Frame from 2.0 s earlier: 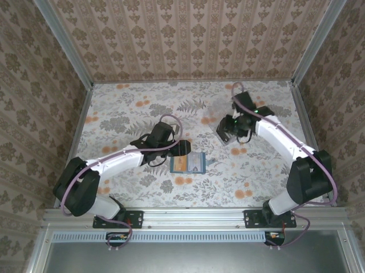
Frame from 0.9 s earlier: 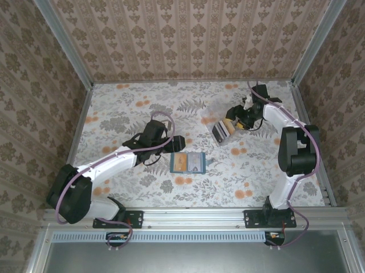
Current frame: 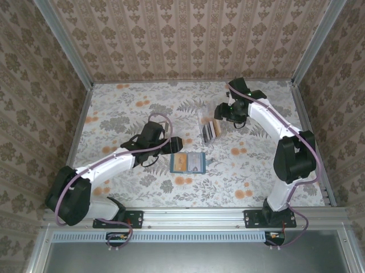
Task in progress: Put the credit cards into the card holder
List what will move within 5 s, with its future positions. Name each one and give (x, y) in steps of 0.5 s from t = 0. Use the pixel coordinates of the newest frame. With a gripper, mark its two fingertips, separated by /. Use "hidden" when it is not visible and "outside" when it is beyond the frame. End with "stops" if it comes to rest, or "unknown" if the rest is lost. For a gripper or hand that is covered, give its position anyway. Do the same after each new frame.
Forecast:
black credit card: (205, 134) (205, 135) (205, 135) hidden hidden hidden hidden (205, 138) (210, 144) (209, 153) (207, 160)
clear plastic box of cards: (210, 127) (210, 128) (210, 128) (211, 127) (212, 126) (213, 125) (215, 125) (217, 124) stops
robot's left gripper: (167, 145)/(180, 144) (156, 147)/(170, 143) (148, 149)/(163, 145) (147, 150)/(162, 145) (146, 151)/(161, 145) (146, 151)/(160, 146) (146, 151)/(160, 145) (147, 152)/(161, 147) (158, 148)/(170, 143) (160, 150)/(171, 145) (160, 152)/(172, 147)
robot's right gripper: (218, 117)/(229, 120) (199, 128)/(207, 126) (202, 131)/(209, 129) (204, 132)/(209, 130) (206, 132)/(210, 129) (208, 130)/(210, 128) (208, 130)/(209, 129) (209, 129)/(209, 129) (211, 135)/(212, 135) (209, 145)/(210, 145) (209, 155)/(209, 155)

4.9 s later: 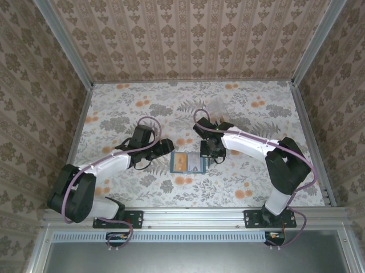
black credit card: (208, 160) (206, 160) (206, 161) (205, 162) (204, 162) stops
robot's left gripper: (160, 152)/(172, 147) (161, 153)/(172, 148) (161, 153)/(172, 148) (162, 155)/(172, 150) (164, 158)/(172, 154) (166, 160)/(173, 157) (168, 160)/(174, 157) (169, 160)/(174, 157) stops
robot's right gripper: (210, 155)/(210, 155) (206, 155)/(208, 155) (208, 157)/(211, 157) (209, 155)/(210, 155) (205, 158)/(205, 158) (204, 157)/(204, 157) (203, 157)/(204, 157) (204, 158)/(204, 158) (201, 157)/(201, 157) (203, 157)/(203, 157) (205, 158)/(205, 158)

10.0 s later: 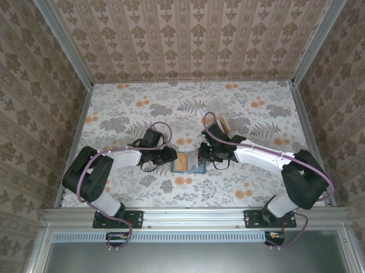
black credit card: (200, 159) (196, 156) (192, 155) (191, 157) (191, 159) (191, 160) (191, 160) (191, 160) (191, 159) (189, 161) (187, 162)
robot's left gripper: (172, 159)/(176, 157) (172, 159)/(176, 157) (168, 156)/(174, 154) (160, 155)/(170, 152) (164, 160)/(172, 157) (167, 160)/(173, 158) (168, 160)/(174, 158) stops
robot's right gripper: (201, 155)/(202, 155) (197, 153)/(198, 154) (193, 154)/(194, 154) (192, 157)/(192, 157) (193, 158)/(193, 159) (193, 160)/(194, 160) (193, 160)/(193, 160) (193, 160)/(193, 160) (193, 159)/(193, 159) (192, 161)/(192, 161) (190, 162)/(190, 162)

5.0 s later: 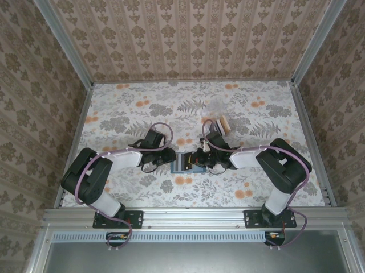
robot's left gripper: (171, 159)/(175, 158) (170, 159)/(175, 158) (171, 159)/(175, 158) (171, 159)/(175, 158) (171, 159)/(175, 158) (171, 159)/(175, 158) (171, 159)/(175, 158) (171, 159)/(175, 158) (171, 159)/(175, 158) (178, 158)/(180, 157) (180, 159)/(180, 159)

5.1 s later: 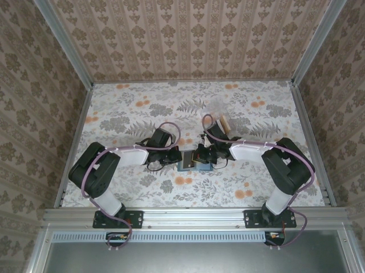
robot's left gripper: (180, 159)/(181, 159) (181, 158)/(181, 158) (181, 158)/(181, 158) (181, 158)/(181, 158) (181, 158)/(181, 158) (180, 158)/(181, 158) (178, 158)/(181, 157) (176, 159)/(180, 157) (171, 161)/(176, 159) (175, 155)/(180, 154) (174, 148)/(181, 147)
robot's right gripper: (194, 159)/(194, 159) (195, 159)/(195, 160) (198, 159)/(199, 159) (196, 160)/(197, 160) (194, 160)/(197, 161) (194, 162)/(196, 163) (190, 160)/(191, 161) (189, 160)/(191, 161) (199, 160)/(201, 161) (204, 154)/(208, 155) (231, 115)/(241, 119)

